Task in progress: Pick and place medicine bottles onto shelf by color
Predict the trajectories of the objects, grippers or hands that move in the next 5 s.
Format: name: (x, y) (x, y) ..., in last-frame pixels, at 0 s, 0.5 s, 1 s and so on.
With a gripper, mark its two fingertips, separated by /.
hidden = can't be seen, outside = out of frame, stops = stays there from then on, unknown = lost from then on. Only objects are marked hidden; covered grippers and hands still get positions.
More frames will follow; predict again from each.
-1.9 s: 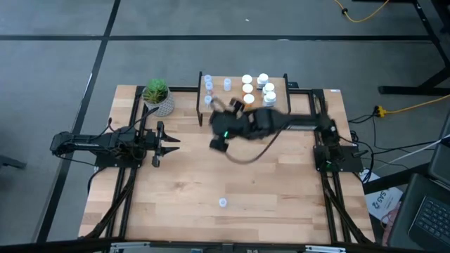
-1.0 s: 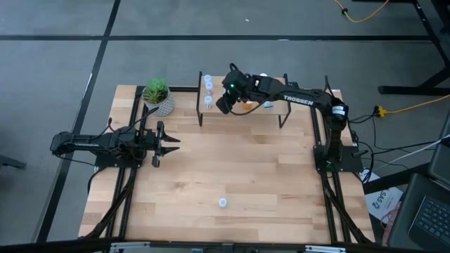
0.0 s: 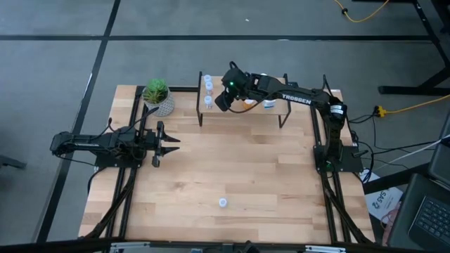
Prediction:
robot's right gripper: (223, 93)/(229, 88) (214, 115)/(218, 109) (226, 190)/(226, 180) (228, 203)/(229, 192) (223, 209)/(221, 194) (221, 209)/(219, 194) (222, 209)/(220, 195) (221, 207)/(220, 198) (216, 182)/(216, 175) (224, 115)/(228, 109) (224, 107)/(228, 101)

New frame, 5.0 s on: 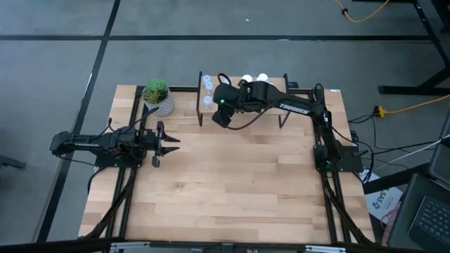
robot's right gripper: (223, 106)/(227, 101) (238, 121)/(241, 115) (243, 129)/(247, 122) (235, 134)/(238, 128) (215, 107)/(218, 102) (220, 106)/(224, 102) (223, 102)/(227, 98) (224, 100)/(228, 96) (222, 102)/(229, 96) (218, 102)/(225, 96) (231, 111)/(235, 106)

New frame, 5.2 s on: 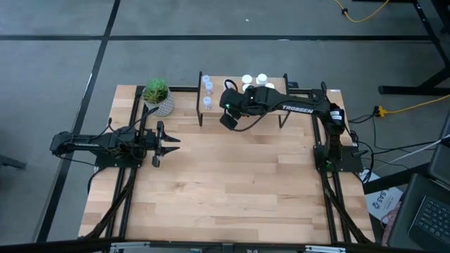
robot's left gripper: (181, 142)/(180, 148) (181, 142)/(180, 148) (181, 142)/(180, 148) (181, 142)/(180, 148) (181, 142)/(180, 148) (181, 142)/(180, 148) (181, 142)/(180, 147) (170, 128)/(169, 133) (163, 118)/(164, 124) (178, 86)/(182, 91) (190, 57)/(193, 63)
robot's right gripper: (233, 109)/(236, 106) (233, 105)/(235, 102) (234, 105)/(236, 102) (232, 105)/(235, 102) (235, 103)/(238, 100) (226, 85)/(229, 82) (228, 77)/(230, 73) (264, 80)/(266, 76) (280, 83)/(282, 78) stops

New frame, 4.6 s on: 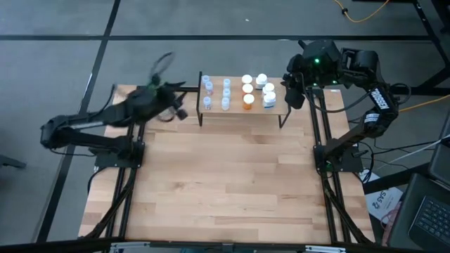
robot's left gripper: (185, 82)/(189, 88) (190, 63)/(192, 69) (190, 68)/(191, 71) (197, 80)/(197, 81) (200, 81)/(200, 81) (202, 81)/(202, 81) (203, 80)/(203, 80) (204, 82)/(204, 82) (199, 81)/(199, 81) (196, 100)/(196, 100) (204, 106)/(204, 106)

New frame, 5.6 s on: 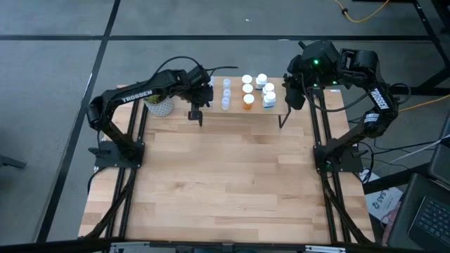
robot's left gripper: (206, 103)/(206, 103) (207, 102)/(207, 102) (217, 110)/(217, 110) (223, 110)/(223, 110) (223, 109)/(223, 109) (224, 106)/(224, 106) (218, 108)/(218, 108) (220, 101)/(220, 101) (221, 101)/(221, 101) (213, 100)/(213, 100) (177, 111)/(177, 111)
robot's right gripper: (283, 86)/(285, 82) (283, 86)/(285, 82) (282, 87)/(284, 83) (282, 87)/(284, 83) (282, 87)/(284, 83) (282, 87)/(284, 83) (282, 87)/(284, 83) (282, 87)/(284, 83) (282, 87)/(284, 83) (281, 89)/(283, 85) (300, 116)/(300, 112)

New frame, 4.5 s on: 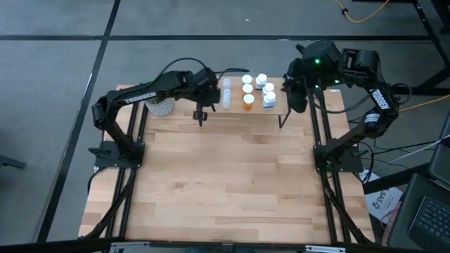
robot's left gripper: (213, 100)/(213, 100) (177, 111)/(177, 111) (169, 111)/(169, 111) (176, 120)/(176, 120) (180, 129)/(180, 129) (181, 132)/(181, 132) (181, 133)/(181, 133) (181, 130)/(181, 130) (180, 126)/(180, 126) stops
robot's right gripper: (281, 89)/(283, 85) (300, 116)/(300, 112) (285, 102)/(286, 99) (269, 67)/(270, 65) (256, 66)/(256, 66) (254, 71)/(254, 71) (255, 76)/(255, 76) (253, 77)/(253, 77) (251, 79)/(251, 79) (252, 79)/(252, 79) (255, 78)/(255, 78)

